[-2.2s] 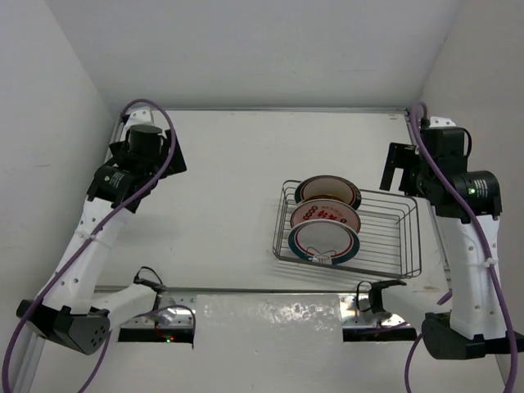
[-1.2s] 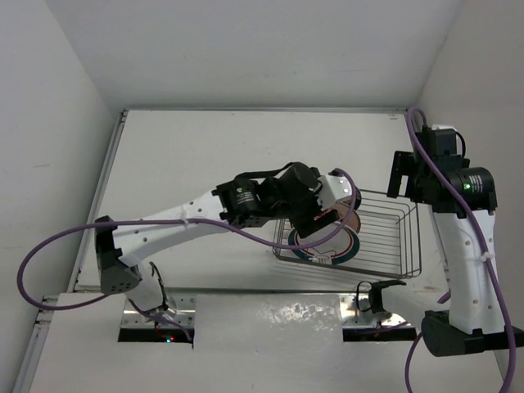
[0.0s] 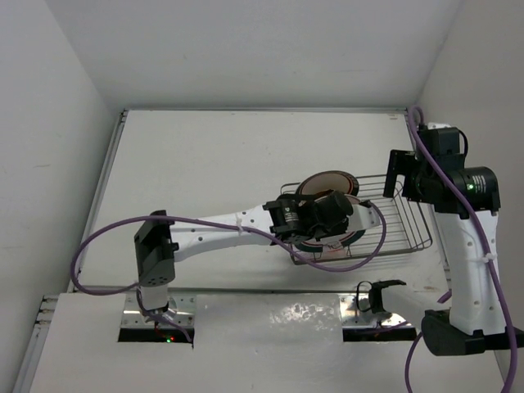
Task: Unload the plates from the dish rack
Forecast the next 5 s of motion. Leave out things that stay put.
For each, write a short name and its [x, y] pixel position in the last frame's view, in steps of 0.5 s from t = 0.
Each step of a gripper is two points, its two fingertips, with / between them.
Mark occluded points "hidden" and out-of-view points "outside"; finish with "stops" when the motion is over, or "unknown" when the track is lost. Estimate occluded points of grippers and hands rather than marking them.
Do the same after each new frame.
white plate with teal rim: [329, 230] [292, 202] [252, 178] [212, 154] stops
white plate with red characters: [331, 214] [331, 215] [331, 215] [332, 215] [332, 215] [332, 215] [332, 215] [332, 216] [332, 216] [332, 200] [289, 126]
robot's left gripper: [330, 218]/[331, 219] [310, 171]/[311, 173] [171, 114]/[172, 113] [188, 153]/[193, 148] [169, 143]/[192, 131] [312, 163]/[328, 190] [321, 177]/[330, 196] [334, 188]/[338, 197] [332, 196]/[334, 202] [331, 190]/[331, 192] [298, 119]/[299, 121]
robot's right gripper: [394, 189]/[435, 194] [396, 182]/[437, 188] [386, 175]/[425, 184] [373, 178]/[410, 188] [373, 181]/[410, 188] [386, 172]/[426, 179] [390, 177]/[431, 184] [391, 178]/[432, 184] [389, 180]/[429, 186] [390, 179]/[431, 186] [391, 175]/[432, 184]

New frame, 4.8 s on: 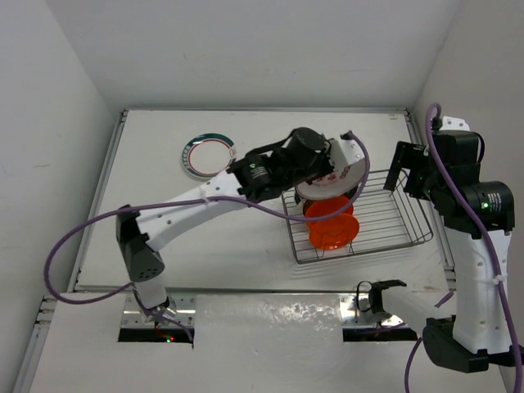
white plate with red characters: [332, 178] [235, 60] [209, 133] [216, 145] [210, 153] stops
white plate with teal rim: [327, 189] [327, 189] [327, 189] [327, 189] [327, 189] [327, 189] [327, 189] [327, 189] [326, 188] [317, 160] [231, 89]
robot's left gripper: [326, 156]/[326, 158] [210, 55]/[212, 55] [187, 139]/[188, 138] [195, 146]/[196, 144] [179, 151]/[190, 137] [226, 86]/[255, 86] [323, 145]/[338, 174] [323, 164]/[331, 180] [323, 171]/[324, 172] [315, 137]/[316, 138] [203, 82]/[204, 82]
robot's right gripper: [392, 177]/[433, 186] [383, 177]/[422, 186] [375, 182]/[411, 191] [373, 182]/[409, 191] [372, 183]/[407, 193] [375, 181]/[412, 190] [388, 181]/[428, 190] [388, 186]/[428, 192] [384, 187]/[424, 192] [383, 180]/[422, 185] [376, 175]/[413, 182]

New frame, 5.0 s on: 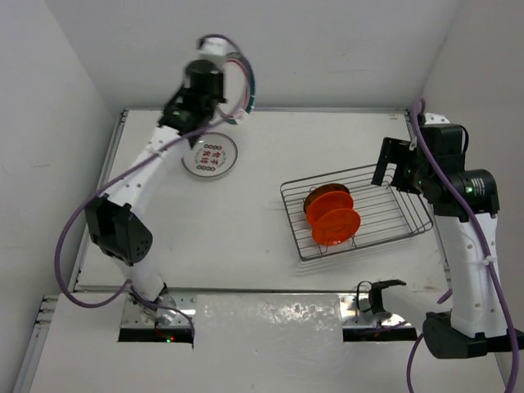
white plate with teal rim: [232, 88] [221, 122] [212, 145] [210, 150] stops
small orange plate: [336, 227] [336, 227] [336, 227] [336, 227] [336, 227] [336, 227] [336, 227] [335, 227] [330, 208] [288, 162] [221, 188]
robot's left gripper: [213, 81]/[214, 81] [186, 131]/[186, 130] [191, 148]/[192, 147] [181, 156]/[190, 144] [166, 138]/[186, 120] [301, 165]/[322, 188] [324, 202]/[334, 220] [327, 215]/[331, 222] [321, 210]/[322, 212] [276, 144]/[278, 145] [211, 212]/[213, 211]
robot's right gripper: [376, 174]/[414, 181] [372, 180]/[409, 189] [371, 183]/[407, 192] [371, 185]/[406, 194] [368, 188]/[403, 196] [384, 181]/[422, 190] [390, 188]/[428, 197] [391, 191]/[430, 199] [391, 190]/[430, 197] [378, 187]/[415, 195] [362, 175]/[394, 190]

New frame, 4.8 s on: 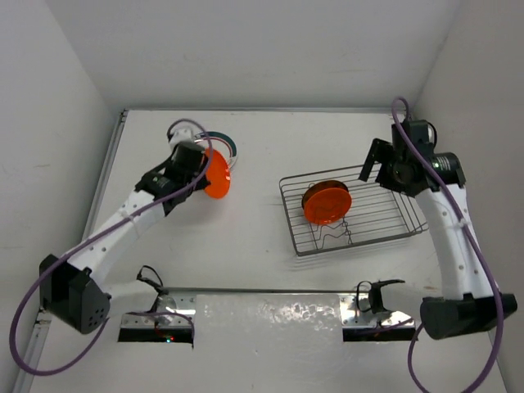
small orange plate: [215, 173] [231, 213] [241, 241] [240, 243] [240, 243] [240, 243] [240, 243] [240, 243] [234, 245] [230, 246] [229, 247]
small orange plate: [327, 205] [327, 205] [327, 205] [327, 206] [330, 203] [328, 190] [282, 183] [260, 220] [251, 234] [241, 237] [234, 241]
robot's left gripper: [203, 178]/[205, 178] [211, 242]/[216, 238] [199, 239]/[217, 227] [198, 208]/[222, 199] [200, 208]/[225, 201] [198, 199]/[225, 192] [166, 157]/[195, 141] [111, 158]/[138, 133] [116, 169]/[144, 146] [112, 172]/[140, 149] [112, 173]/[139, 149]
robot's right gripper: [365, 178]/[399, 189] [350, 170]/[375, 189] [330, 179]/[338, 187] [328, 186]/[335, 194] [330, 189]/[332, 192] [334, 176]/[335, 177] [280, 140]/[281, 141] [243, 218]/[244, 218] [234, 224]/[235, 224] [221, 228]/[222, 228] [215, 236]/[219, 235]

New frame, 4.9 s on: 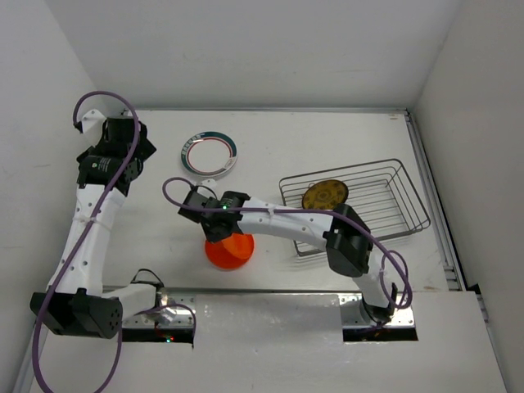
small yellow patterned plate: [325, 197] [325, 197] [325, 197] [325, 197] [325, 198] [326, 194] [318, 167] [265, 179] [237, 235] [231, 240] [228, 244]
robot's left gripper: [112, 172]/[139, 149] [113, 172]/[141, 149] [130, 171]/[159, 153] [155, 175]/[185, 164] [161, 174]/[192, 165] [163, 176]/[193, 168] [161, 178]/[191, 169] [115, 166]/[144, 146] [112, 178]/[142, 159] stops
robot's right gripper: [216, 235]/[219, 234] [204, 238]/[222, 230] [275, 152]/[305, 166] [322, 164]/[339, 183] [328, 179]/[335, 188] [331, 180]/[332, 182] [336, 153]/[336, 154] [235, 169]/[237, 169] [225, 219]/[227, 218] [216, 224]/[224, 222] [204, 220]/[231, 214]

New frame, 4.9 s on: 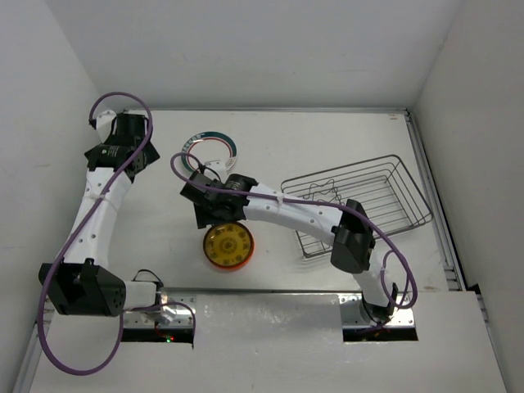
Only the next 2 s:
robot's left gripper: [113, 177]/[143, 159] [123, 164]/[154, 148] [117, 150]/[152, 136] [92, 162]/[125, 140] [93, 162]/[127, 140]
robot's right gripper: [205, 221]/[227, 216] [316, 134]/[354, 132] [395, 160]/[439, 159] [409, 159]/[456, 162] [409, 158]/[455, 161]

